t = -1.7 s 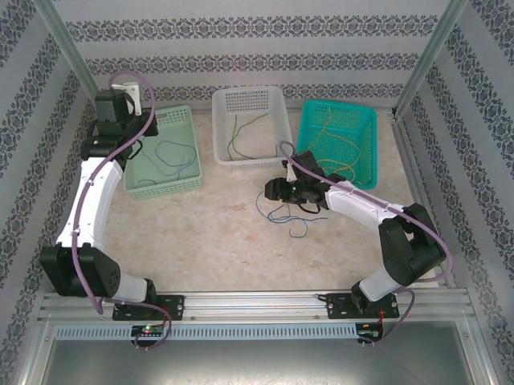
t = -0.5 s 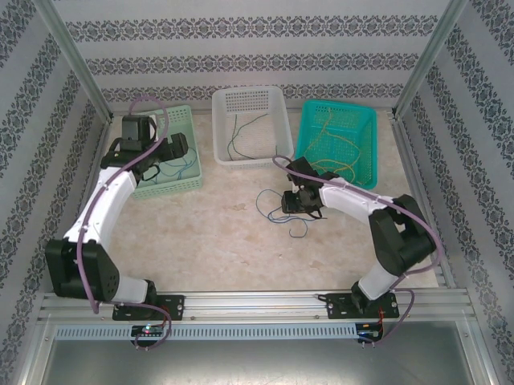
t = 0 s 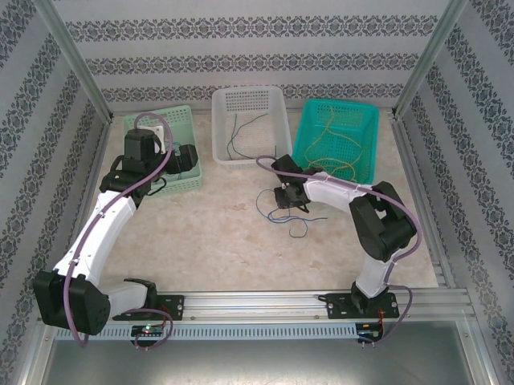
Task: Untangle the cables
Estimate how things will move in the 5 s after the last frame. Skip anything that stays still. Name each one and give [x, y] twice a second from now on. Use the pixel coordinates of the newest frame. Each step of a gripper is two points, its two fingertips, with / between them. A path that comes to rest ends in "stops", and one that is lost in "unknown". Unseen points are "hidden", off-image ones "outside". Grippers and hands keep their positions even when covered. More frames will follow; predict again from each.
long blue cable: [279, 212] [279, 212] [279, 212] [279, 212] [279, 212] [271, 202] [249, 181] [213, 166] [216, 171] [220, 166] [222, 165]
short blue cable: [292, 217] [292, 217] [292, 217] [292, 217] [292, 217] [286, 213] [265, 202] [214, 194] [221, 200] [225, 194] [229, 193]
robot's left gripper: [164, 155]/[192, 152] [181, 162]/[208, 163] [241, 191]/[260, 199] [249, 195]/[265, 203] [259, 198]/[263, 200] [253, 201]/[253, 201] [229, 156]/[229, 156] [202, 146]/[202, 146] [204, 149]/[204, 149] [209, 147]/[209, 147] [208, 142]/[208, 142]
robot's right gripper: [283, 202]/[291, 201] [287, 199]/[297, 198] [295, 193]/[308, 193] [308, 192]/[322, 193] [311, 192]/[325, 193] [314, 194]/[328, 196] [311, 194]/[325, 196] [271, 209]/[288, 205] [236, 205]/[251, 196] [221, 207]/[235, 198] [233, 215]/[246, 202]

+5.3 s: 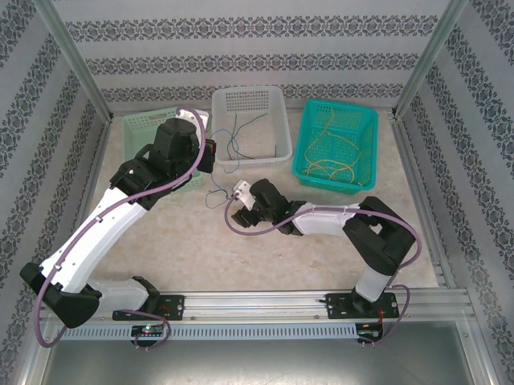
long blue cable: [222, 166] [216, 161] [204, 156] [183, 149] [162, 143] [156, 157] [155, 166] stops
short blue cable: [230, 197] [221, 189] [219, 185] [227, 190] [235, 194] [227, 188] [227, 181] [225, 176] [222, 172] [219, 180] [230, 193]
robot's left gripper: [210, 142]/[210, 142] [207, 139]/[207, 139] [190, 134]/[190, 134] [127, 91]/[127, 91] [125, 94]/[125, 94] [130, 134]/[153, 128] [123, 145]/[152, 136] [180, 150]/[206, 154] [188, 156]/[211, 167] [204, 157]/[221, 173] [213, 173]/[213, 173]
robot's right gripper: [235, 212]/[247, 198] [221, 200]/[232, 185] [223, 193]/[223, 193] [238, 211]/[239, 210] [240, 210]/[240, 209] [224, 204]/[224, 204] [225, 198]/[225, 198] [216, 186]/[216, 186] [219, 191]/[219, 191] [217, 199]/[217, 199] [231, 211]/[231, 211]

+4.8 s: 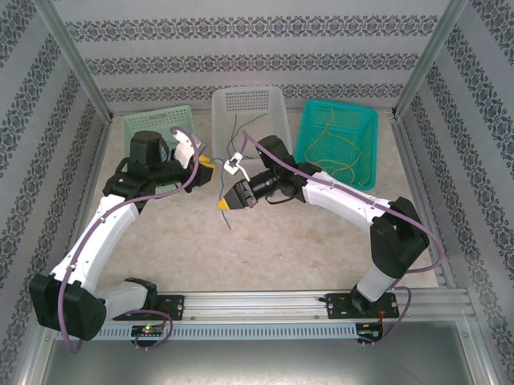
short blue cable: [222, 188] [243, 201] [255, 207] [229, 189] [188, 157] [160, 147] [164, 148] [168, 151] stops
teal plastic basket: [336, 146] [336, 146] [336, 146] [336, 146] [336, 146] [336, 146] [336, 146] [336, 146] [342, 136] [345, 131] [345, 131]
robot's left gripper: [211, 163]/[216, 169] [209, 189]/[209, 189] [213, 208]/[213, 208] [204, 200]/[204, 200] [138, 151]/[138, 151] [126, 144]/[126, 144] [133, 161]/[153, 154] [124, 163]/[151, 153] [126, 188]/[154, 180] [137, 183]/[166, 180] [149, 174]/[177, 173]
robot's right gripper: [219, 206]/[219, 206] [258, 211]/[258, 211] [273, 210]/[273, 210] [272, 203]/[285, 195] [281, 174]/[303, 167] [291, 178]/[313, 174] [295, 179]/[318, 174] [313, 176]/[341, 174] [334, 169]/[363, 171] stops

